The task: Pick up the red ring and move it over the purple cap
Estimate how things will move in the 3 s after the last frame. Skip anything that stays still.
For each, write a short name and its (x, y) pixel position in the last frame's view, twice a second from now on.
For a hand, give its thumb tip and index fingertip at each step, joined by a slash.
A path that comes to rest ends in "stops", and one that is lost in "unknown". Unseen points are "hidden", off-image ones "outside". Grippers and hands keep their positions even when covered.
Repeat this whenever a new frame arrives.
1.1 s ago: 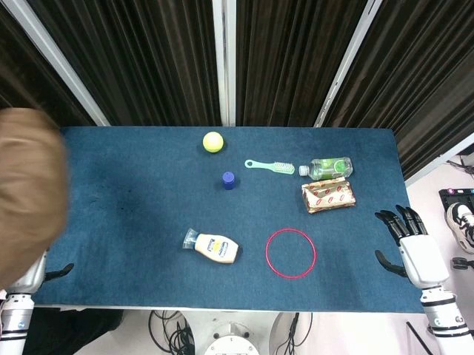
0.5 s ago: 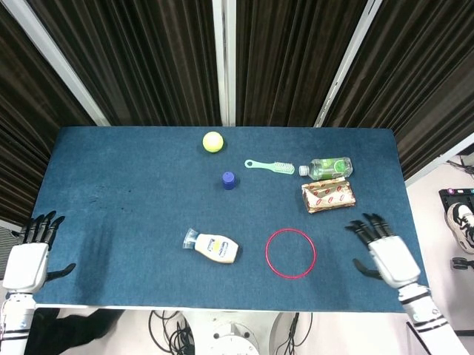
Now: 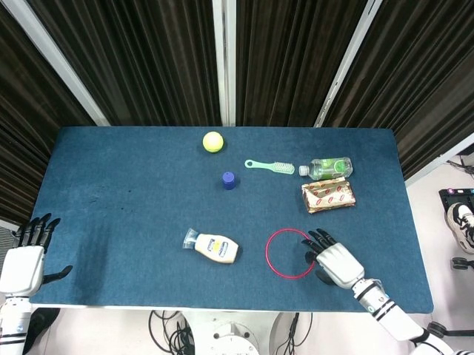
red ring: (290, 253) (290, 253) (295, 249) (289, 226) (258, 182) (236, 178) (238, 175)
right robot hand: (308, 254)/(302, 241) (303, 255)/(296, 241) (304, 254)/(298, 242) (300, 232)/(295, 222) (270, 186)/(266, 179) (240, 177)/(238, 168) (289, 214)/(272, 170)

